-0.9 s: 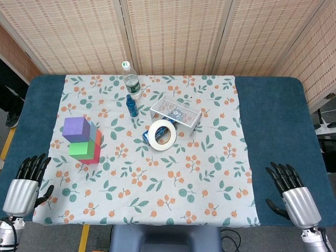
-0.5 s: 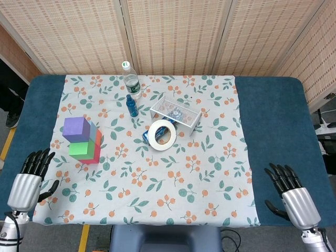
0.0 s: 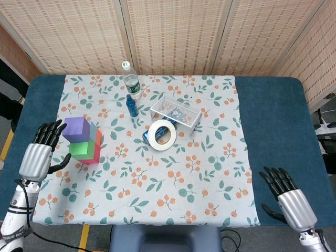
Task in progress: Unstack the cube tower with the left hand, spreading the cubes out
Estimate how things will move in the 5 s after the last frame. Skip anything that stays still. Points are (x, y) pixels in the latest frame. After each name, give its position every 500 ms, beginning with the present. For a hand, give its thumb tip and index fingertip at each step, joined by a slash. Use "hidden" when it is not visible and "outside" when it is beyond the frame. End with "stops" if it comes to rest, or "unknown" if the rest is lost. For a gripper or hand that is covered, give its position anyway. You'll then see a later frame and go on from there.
purple cube: (77, 130) (77, 130) (78, 129) (77, 127) (69, 135) (83, 184) (90, 195) (92, 192) stops
green cube: (82, 148) (82, 148) (82, 148) (82, 148) (82, 148) (82, 148) (82, 148) (82, 148) (82, 148) (82, 148) (94, 148)
left robot hand: (70, 154)/(66, 124) (79, 145)/(79, 115) (83, 139)/(83, 110) (82, 136)/(83, 111) (74, 145)/(74, 120) (85, 195)/(92, 171) (91, 207)/(98, 180) (90, 204)/(96, 175) (66, 186)/(67, 160) (60, 171)/(60, 150) (79, 168)/(82, 147)
right robot hand: (262, 205)/(259, 172) (262, 206)/(259, 173) (262, 206)/(259, 174) (262, 206)/(259, 174) (260, 208)/(256, 175) (258, 211)/(253, 178) stops

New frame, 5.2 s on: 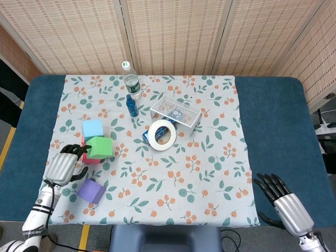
green cube: (99, 148) (118, 135) stops
light blue cube: (93, 131) (86, 132) (87, 132) (87, 132) (87, 132) (110, 144) (147, 167) (149, 165) stops
red cube: (90, 153) (88, 153) (88, 153) (88, 153) (88, 153) (88, 153) (88, 153) (88, 153) (88, 153) (84, 154) (78, 155)
left robot hand: (87, 167)/(91, 146) (107, 168)/(114, 145) (108, 157)/(113, 131) (99, 142)/(101, 117) (94, 140)/(97, 117) (115, 152)/(120, 131) (149, 176)/(160, 155) (145, 179)/(158, 155) (111, 168)/(120, 145) (96, 169)/(103, 147) (85, 167)/(90, 144)

